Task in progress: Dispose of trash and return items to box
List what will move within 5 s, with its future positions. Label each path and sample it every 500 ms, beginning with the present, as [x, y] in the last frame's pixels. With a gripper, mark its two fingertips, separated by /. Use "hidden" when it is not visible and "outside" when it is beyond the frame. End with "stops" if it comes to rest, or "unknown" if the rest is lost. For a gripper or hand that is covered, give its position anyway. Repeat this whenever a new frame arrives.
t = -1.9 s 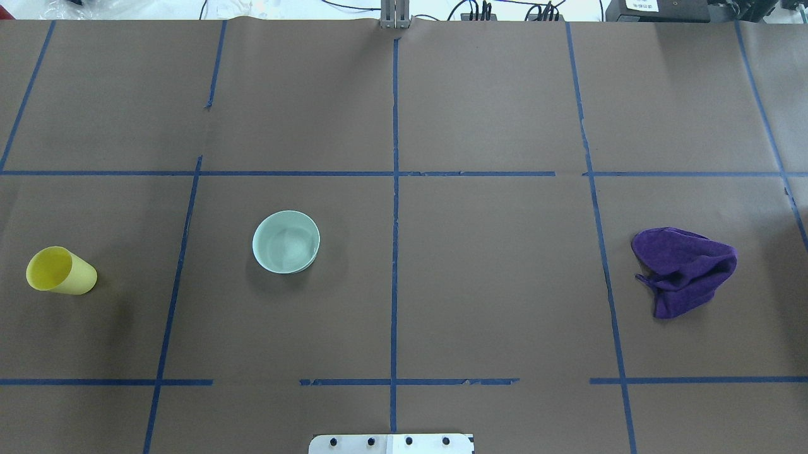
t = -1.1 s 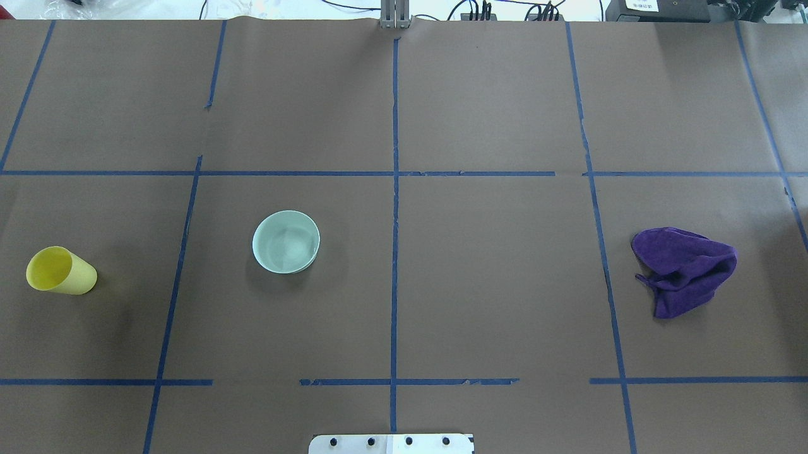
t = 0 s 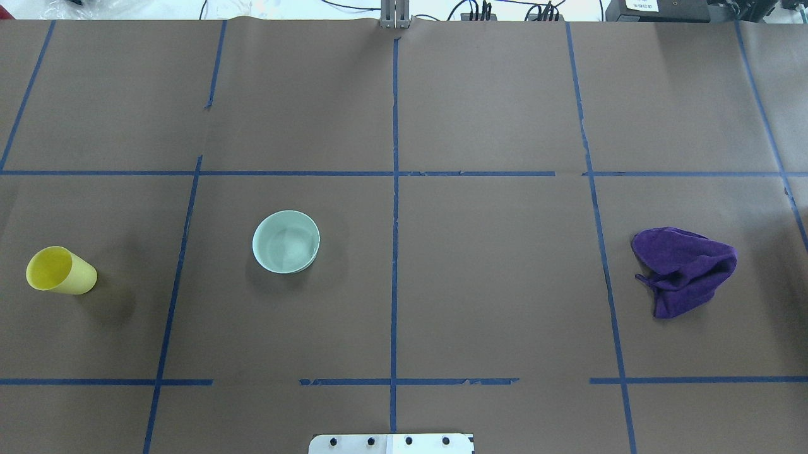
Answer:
left gripper: outside outside [40, 216]/[39, 224] [48, 240]/[47, 249] [54, 249]/[53, 258] outside outside outside outside outside outside

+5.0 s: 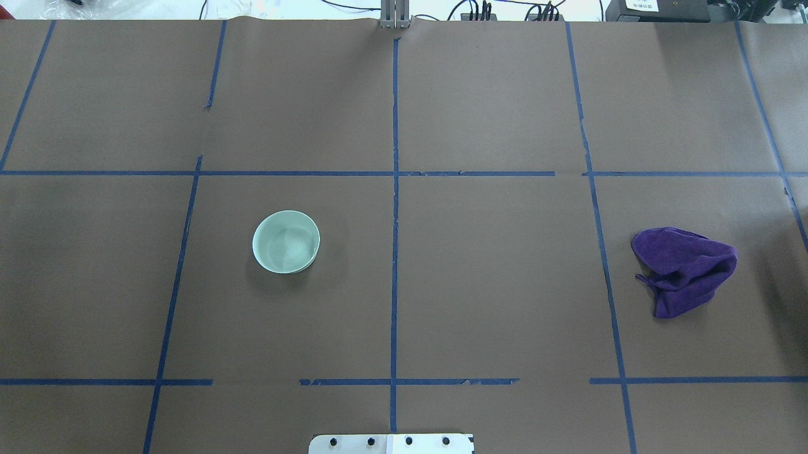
purple cloth: [683, 270] [683, 270] [683, 270] [683, 270] [683, 270] [683, 270] [690, 271] [764, 252] hidden hidden hidden
right gripper: outside outside [759, 174]/[760, 183] [744, 216]/[746, 226] [704, 257]/[709, 267] [708, 257]/[711, 265] [724, 255]/[727, 262] outside outside outside outside

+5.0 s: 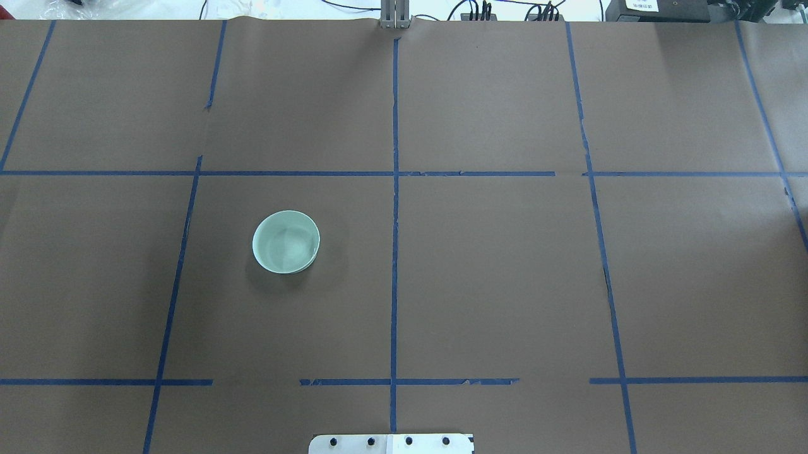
left gripper: outside [170, 177]/[170, 185] [249, 212]/[248, 220] [276, 235]/[270, 243] [275, 239]/[270, 245] [274, 235]/[269, 241] outside outside outside outside outside

